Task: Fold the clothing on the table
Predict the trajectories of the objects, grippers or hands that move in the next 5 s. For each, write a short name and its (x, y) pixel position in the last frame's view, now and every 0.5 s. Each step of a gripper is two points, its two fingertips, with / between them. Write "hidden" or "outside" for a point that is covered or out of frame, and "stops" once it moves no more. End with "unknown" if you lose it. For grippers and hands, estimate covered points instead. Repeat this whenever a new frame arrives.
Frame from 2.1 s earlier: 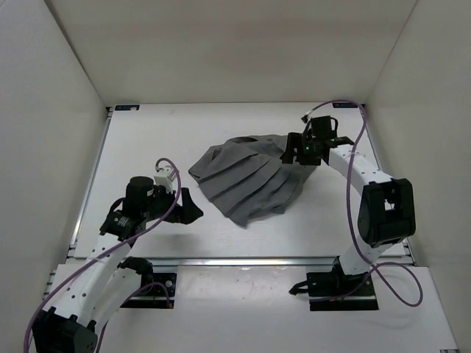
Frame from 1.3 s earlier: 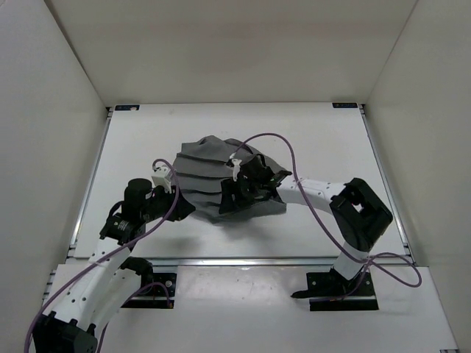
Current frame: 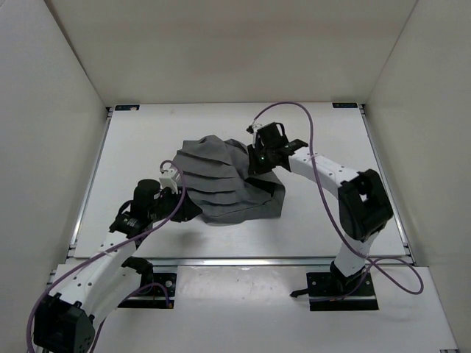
grey pleated skirt: (227, 182) (234, 186) (237, 185) (241, 183) (244, 182) (244, 182) (244, 183) (244, 184) (244, 183) (246, 179) (245, 188)
robot's left gripper: (197, 209)/(202, 210) (206, 212)/(214, 212) (212, 226)/(225, 225) (210, 212)/(210, 212) (190, 177)/(199, 175) (220, 217)/(229, 209) (228, 226)/(237, 216) (222, 238)/(231, 228) (238, 231)/(238, 231) (192, 153)/(192, 153) (185, 148)/(185, 148)
robot's right gripper: (249, 173)/(251, 172) (248, 154)/(249, 154) (254, 161)/(256, 161) (263, 161)/(264, 161) (279, 200)/(281, 200) (280, 200)/(282, 200) (283, 197)/(285, 197) (282, 197)/(284, 197) (282, 197)/(284, 197) (293, 170)/(295, 170) (298, 155)/(299, 154)

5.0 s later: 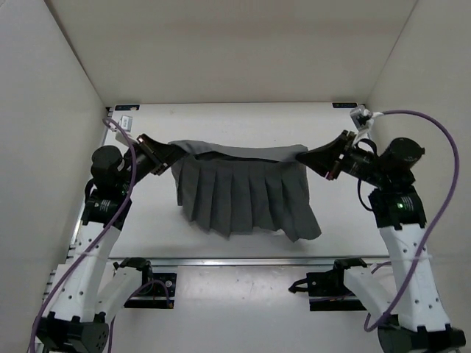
grey pleated skirt: (245, 188) (241, 103) (238, 166) (244, 181) (242, 184) (243, 180) (244, 174) (244, 173) (242, 174) (246, 182) (249, 184)
robot's left gripper: (185, 147)/(186, 147) (183, 74)/(183, 74) (199, 213)/(199, 213) (196, 220)/(196, 220) (193, 207)/(193, 207) (200, 162)/(200, 162) (199, 145)/(202, 138) (182, 154)/(186, 146) (183, 160)/(183, 160) (186, 173)/(186, 173) (186, 186)/(191, 181)
robot's right gripper: (296, 153)/(297, 152) (292, 86)/(293, 86) (282, 187)/(283, 188) (289, 215)/(290, 216) (288, 199)/(288, 200) (303, 164)/(303, 165) (283, 157)/(288, 160) (274, 161)/(281, 165) (269, 165)/(270, 166) (283, 171)/(285, 172) (284, 162)/(287, 163)

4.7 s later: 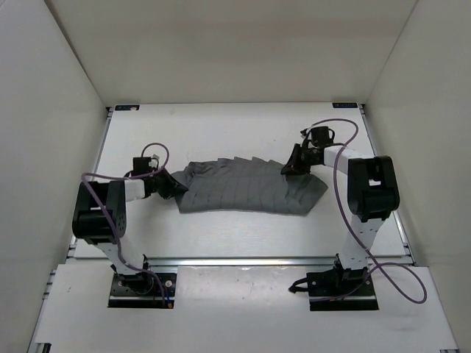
grey pleated skirt: (249, 187) (249, 181) (249, 180) (248, 180) (246, 179) (236, 180) (221, 181) (212, 181) stops
robot's left gripper: (186, 189)/(186, 189) (183, 175)/(188, 169) (187, 207)/(195, 201) (183, 208)/(191, 202) (187, 206)/(193, 202) (192, 204)/(192, 204) (191, 205)/(191, 205) (190, 207)/(190, 207) (184, 209)/(192, 204) (173, 203)/(181, 196) (187, 202)/(193, 197)
robot's right gripper: (283, 172)/(285, 173) (285, 152)/(296, 154) (307, 195)/(320, 203) (299, 192)/(305, 196) (299, 191)/(300, 192) (269, 137)/(271, 137) (202, 190)/(203, 189) (188, 192)/(190, 191) (188, 199)/(194, 195) (235, 171)/(242, 166) (240, 176)/(250, 175)

